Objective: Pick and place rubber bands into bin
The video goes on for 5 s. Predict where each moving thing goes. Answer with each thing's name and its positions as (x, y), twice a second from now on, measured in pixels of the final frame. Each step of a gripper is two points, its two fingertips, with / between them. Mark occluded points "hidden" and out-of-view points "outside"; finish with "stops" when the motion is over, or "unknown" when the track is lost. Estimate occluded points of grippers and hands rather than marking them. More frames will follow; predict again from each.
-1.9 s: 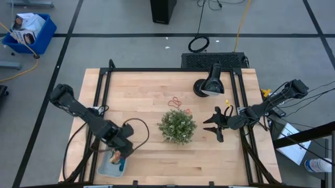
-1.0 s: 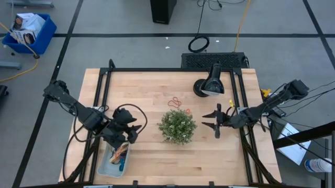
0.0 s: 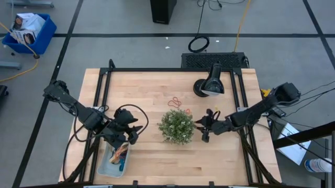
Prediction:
robot's right gripper: (193, 126)/(194, 123) (192, 129)/(193, 125) (191, 131)/(192, 124) (190, 128)/(191, 123) (189, 128)/(190, 123) (189, 128)/(190, 123) (188, 128)/(190, 122) (186, 128)/(188, 124) (187, 127)/(188, 124) (187, 126)/(187, 126) (192, 124)/(192, 124)

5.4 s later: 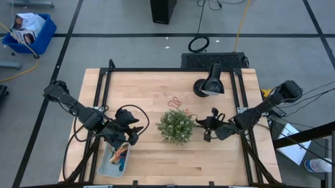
black rubber band: (195, 121) (201, 122) (202, 122) (198, 124) (187, 132) (175, 138) (176, 137) (175, 137) (171, 136) (165, 135) (154, 137)
robot's left gripper: (140, 120)/(144, 127) (140, 121)/(144, 127) (140, 121)/(144, 127) (147, 120)/(151, 127) (158, 116)/(161, 125) (167, 122)/(168, 131) (174, 128)/(174, 137) (175, 126)/(175, 134) (174, 130)/(174, 131) (174, 131)/(174, 131) (165, 127)/(165, 127)
robot's right gripper: (197, 122)/(197, 122) (200, 119)/(200, 119) (203, 119)/(203, 119) (203, 122)/(203, 122) (185, 134)/(185, 134) (175, 138)/(175, 138) (174, 136)/(174, 136) (174, 136)/(174, 136) (174, 137)/(174, 137) (176, 139)/(175, 135) (189, 133)/(188, 126)

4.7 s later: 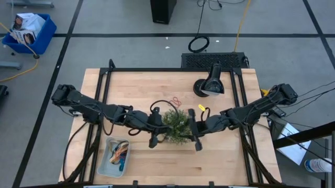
black rubber band: (163, 135) (148, 139) (134, 142) (122, 150) hidden hidden hidden hidden (118, 163) stops
robot's left gripper: (172, 130)/(172, 130) (155, 126)/(155, 127) (127, 141)/(127, 141) (117, 147)/(117, 147) (114, 158)/(115, 158) (115, 160)/(115, 161) (117, 158)/(117, 158) (115, 156)/(118, 160) (114, 150)/(117, 155) (132, 130)/(134, 136) (137, 122)/(140, 127)
robot's right gripper: (178, 136)/(177, 129) (195, 132)/(194, 126) (199, 130)/(199, 124) (200, 129)/(200, 123) (201, 129)/(201, 123) (201, 129)/(201, 123) (200, 129)/(200, 123) (200, 129)/(200, 123) (200, 129)/(200, 123) (200, 129)/(200, 123) (198, 122)/(199, 117)

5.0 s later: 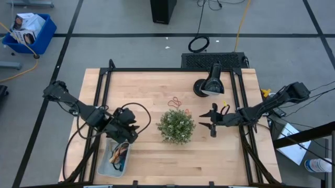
orange rubber band: (187, 113) (187, 113) (187, 113) (187, 113) (187, 113) (187, 113) (191, 115) (200, 120) (203, 122) (193, 126) (180, 134)
robot's left gripper: (137, 122)/(140, 127) (138, 119)/(141, 124) (138, 119)/(141, 124) (138, 119)/(141, 124) (138, 120)/(141, 125) (138, 120)/(141, 125) (139, 120)/(142, 125) (140, 121)/(143, 125) (140, 120)/(143, 125) (158, 125)/(158, 132) (167, 133)/(166, 140)
robot's right gripper: (198, 122)/(199, 117) (196, 118)/(196, 113) (189, 121)/(189, 115) (186, 121)/(186, 116) (184, 121)/(185, 115) (185, 118)/(185, 117) (187, 118)/(187, 118) (201, 121)/(201, 121) (203, 122)/(203, 121) (195, 122)/(195, 122) (178, 136)/(178, 136)

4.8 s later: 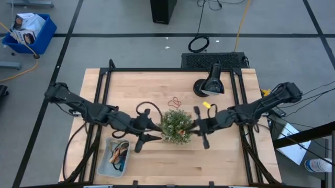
orange rubber band: (182, 132) (178, 136) (174, 139) (174, 139) (176, 137) (156, 136) (133, 146) hidden hidden hidden hidden
robot's left gripper: (163, 131)/(162, 138) (174, 137)/(173, 144) (177, 136)/(177, 143) (177, 139)/(177, 139) (177, 139)/(177, 140) (160, 135)/(160, 136) (130, 142)/(130, 142) (120, 151)/(120, 151) (121, 152)/(121, 152) (122, 149)/(124, 152) (122, 144)/(126, 149)
robot's right gripper: (183, 130)/(183, 130) (175, 138)/(175, 138) (175, 138)/(175, 138) (175, 138)/(175, 138) (180, 140)/(178, 136) (196, 138)/(195, 131) (200, 138)/(199, 132) stops

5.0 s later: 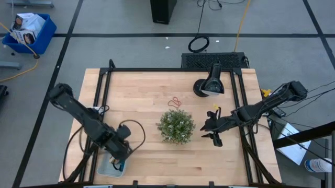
robot's left gripper: (122, 144)/(126, 149) (133, 131)/(135, 136) (137, 126)/(140, 131) (142, 110)/(146, 114) (150, 102)/(153, 106) (151, 97)/(153, 101) (151, 92)/(153, 97) (151, 89)/(152, 95) (158, 83)/(159, 89) (158, 67)/(160, 72) (155, 62)/(158, 66)
robot's right gripper: (201, 136)/(200, 130) (199, 123)/(199, 118) (199, 121)/(199, 115) (193, 114)/(193, 108) (181, 88)/(181, 82) (169, 79)/(170, 74) (169, 79)/(170, 74) (170, 78)/(171, 72) (170, 72)/(172, 67) (169, 71)/(171, 65) (171, 75)/(172, 69)

